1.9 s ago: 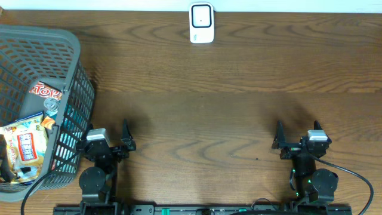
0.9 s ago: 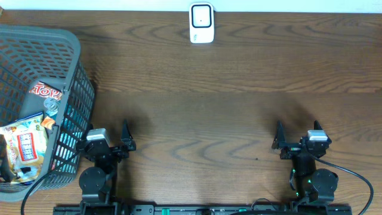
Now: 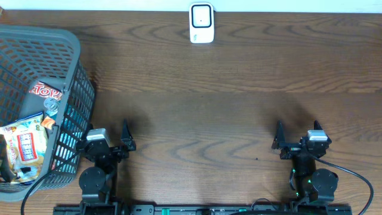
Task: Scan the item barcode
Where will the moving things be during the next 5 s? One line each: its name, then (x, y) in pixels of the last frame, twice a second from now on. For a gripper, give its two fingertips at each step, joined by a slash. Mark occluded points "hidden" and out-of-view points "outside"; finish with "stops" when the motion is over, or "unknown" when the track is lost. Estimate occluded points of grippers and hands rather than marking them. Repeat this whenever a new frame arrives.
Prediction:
robot's left gripper: (93, 125)/(124, 121) (93, 125)/(124, 121) (93, 125)/(124, 121) (100, 123)/(130, 121) (114, 119)/(143, 124) (113, 91)/(142, 95) (109, 60)/(142, 63) (56, 45)/(78, 24) (30, 88)/(27, 51) (39, 124)/(32, 88) (42, 132)/(33, 101)

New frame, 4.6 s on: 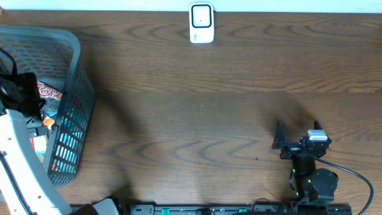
robot's left gripper: (38, 128)/(30, 92) (48, 131)/(40, 102) (58, 128)/(51, 100) (60, 126)/(53, 99) (64, 120)/(58, 98) (63, 120)/(57, 96) (65, 122)/(57, 95) (67, 121)/(60, 98) (78, 144)/(76, 133) (67, 135)/(66, 118) (58, 141)/(56, 111)

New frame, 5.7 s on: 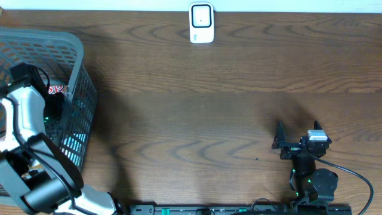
blue mouthwash bottle: hidden (63, 106) (63, 106) (63, 106) hidden (48, 102) (66, 88) (135, 67) (186, 101) (202, 117) (203, 114)
robot's left gripper: (63, 138)/(60, 112) (66, 135)/(62, 110) (58, 115)/(51, 87) (62, 116)/(58, 90) (62, 117)/(64, 100) (34, 117)/(34, 96) (17, 96)/(12, 72) (127, 76)/(136, 58) (175, 104)/(192, 97) (194, 117)/(212, 119) (195, 111)/(212, 112)

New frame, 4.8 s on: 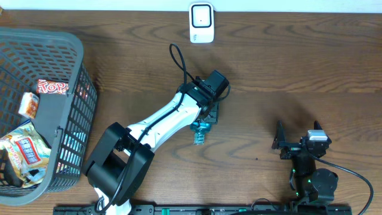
white and yellow snack bag: (26, 153) (26, 153) (26, 153) (26, 153) (26, 153) hidden (26, 153) (27, 153) (27, 153) (27, 151) (26, 144)
robot's left gripper: (192, 114)/(210, 116) (192, 110)/(210, 111) (181, 113)/(208, 115) (150, 79)/(186, 74) (69, 86)/(106, 66) outside/(11, 92) outside/(15, 140) outside/(23, 128) outside/(17, 145) (23, 176)/(42, 149) (35, 153)/(36, 152)

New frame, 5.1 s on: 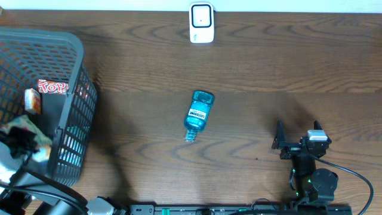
white and yellow snack bag: (25, 142) (27, 105) (53, 127) (53, 127) (53, 127) (38, 112) (48, 80) (133, 94) (157, 113) (159, 116) (159, 116)
robot's left gripper: (32, 146)/(33, 145) outside (19, 68)/(49, 45) (37, 131)/(35, 98) (72, 130)/(56, 113) (50, 112)/(49, 110) (37, 54)/(38, 52) (145, 98)/(148, 98) (150, 114)/(170, 117) (141, 97)/(172, 100) (129, 87)/(164, 90)

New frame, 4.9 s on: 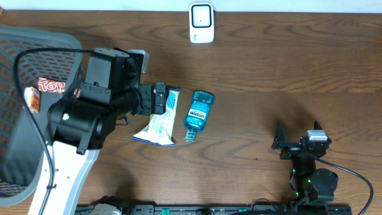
robot's left gripper: (133, 89)/(167, 92) (101, 75)/(138, 71) (25, 94)/(47, 62) (22, 150)/(19, 115) (55, 164)/(48, 137) (69, 160)/(54, 139) (74, 163)/(60, 142) (43, 157)/(39, 130) (69, 158)/(62, 132) (72, 157)/(63, 132) (58, 156)/(49, 130)

